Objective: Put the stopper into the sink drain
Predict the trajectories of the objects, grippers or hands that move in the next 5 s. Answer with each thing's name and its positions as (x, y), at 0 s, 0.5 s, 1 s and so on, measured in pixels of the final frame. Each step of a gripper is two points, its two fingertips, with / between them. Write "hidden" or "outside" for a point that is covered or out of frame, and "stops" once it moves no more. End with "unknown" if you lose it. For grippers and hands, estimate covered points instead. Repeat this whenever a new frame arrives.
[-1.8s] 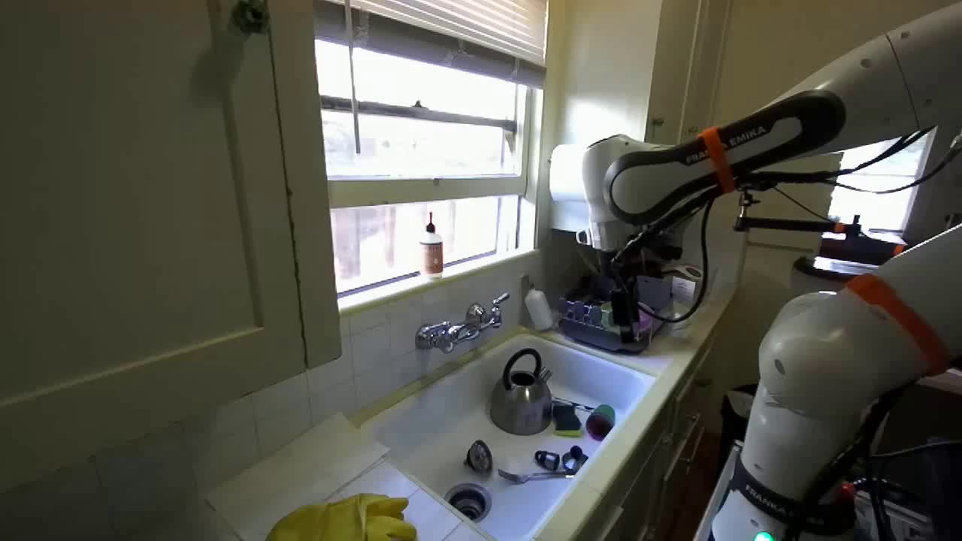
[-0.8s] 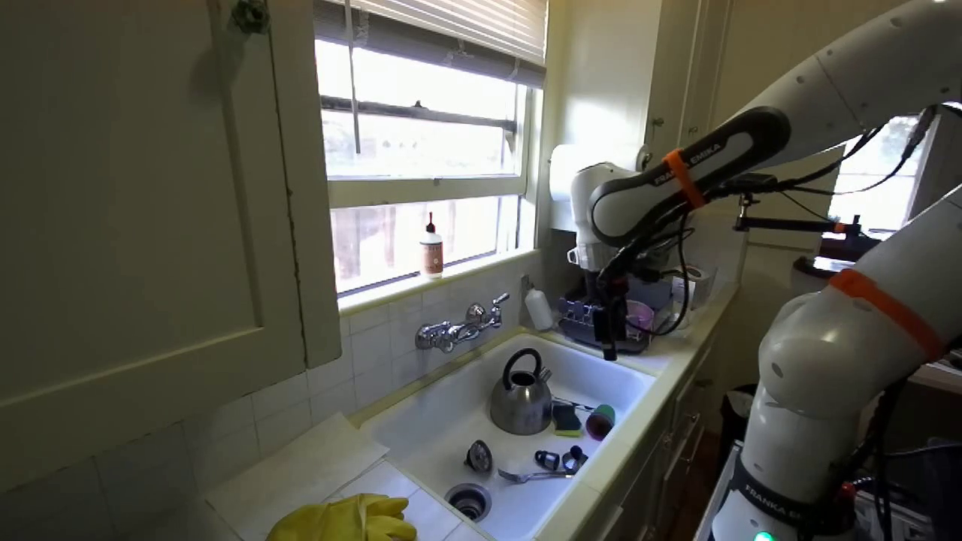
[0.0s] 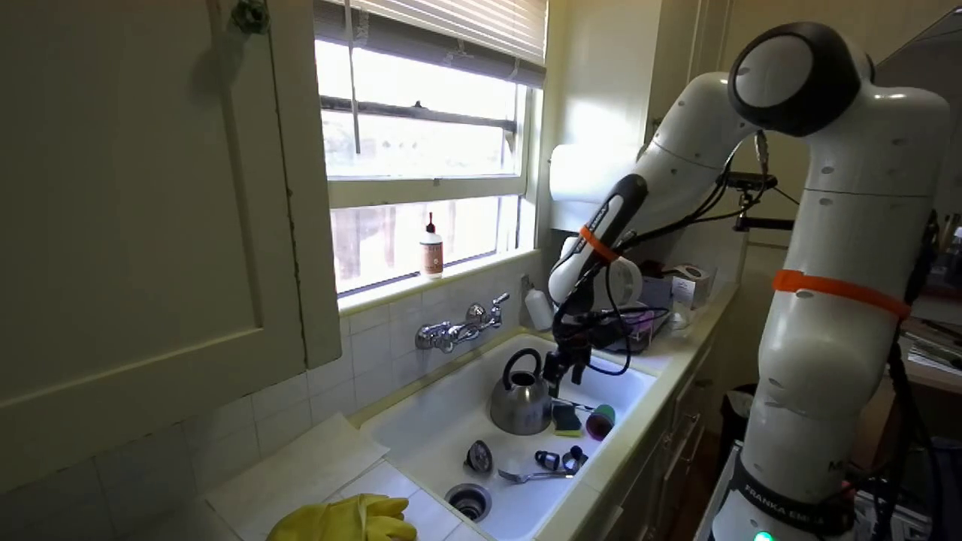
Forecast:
gripper: (575, 384)/(554, 396) (570, 392)/(549, 404) (564, 407)/(541, 419) (537, 420)/(513, 429) (527, 435)/(503, 443) (509, 448)/(492, 453) (500, 449)/(478, 453) (491, 452)/(474, 455) (488, 451)/(472, 452) (488, 453)/(470, 454) (487, 459)/(472, 459)

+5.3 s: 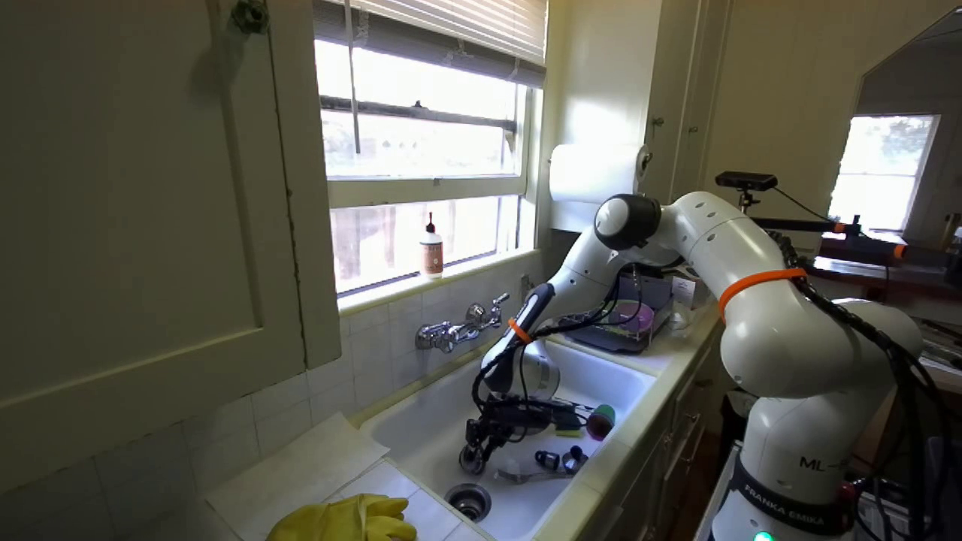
round metal sink stopper: (471, 461) (471, 461) (471, 461) (471, 461) (470, 462) (468, 466) (470, 473) (475, 481) (478, 488) (477, 493) (476, 497)
gripper: (485, 459)/(472, 459) (485, 461)/(472, 462) (482, 461)/(472, 461) (477, 460)/(469, 461) (473, 461)/(468, 461) (471, 467)/(466, 467) (477, 476)/(473, 477) (477, 481)/(473, 483) (483, 487)/(479, 489) (482, 493)/(479, 496) (481, 495)/(477, 499)

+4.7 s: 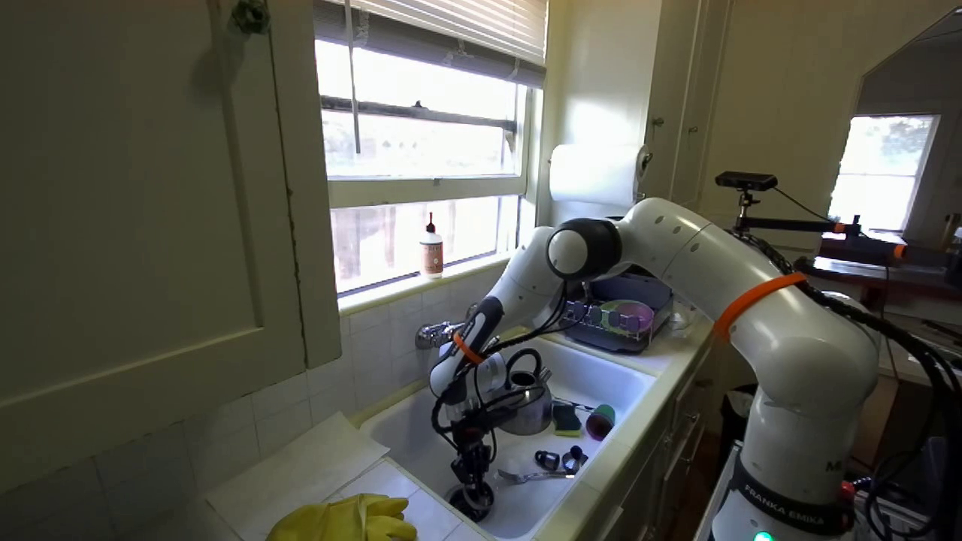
gripper: (482, 494)/(478, 497) (481, 496)/(478, 499) (477, 498)/(473, 501) (473, 500)/(470, 504) stops

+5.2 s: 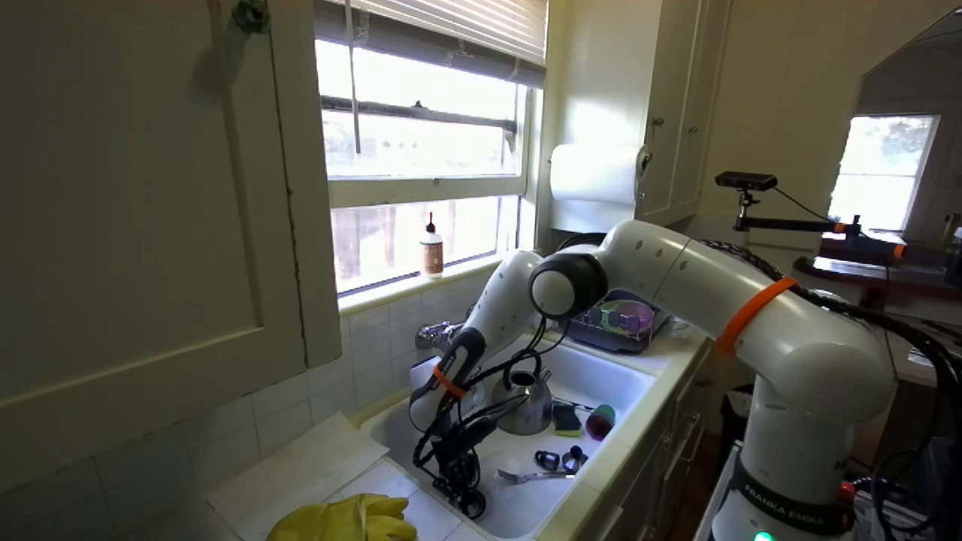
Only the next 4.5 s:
gripper: (470, 502)/(466, 506) (470, 503)/(466, 507) (475, 502)/(467, 510) (477, 497)/(460, 514) (476, 498)/(460, 514) (474, 498)/(460, 511) (470, 496)/(457, 507) (468, 491)/(454, 503) (477, 471)/(450, 491) (487, 463)/(460, 482)

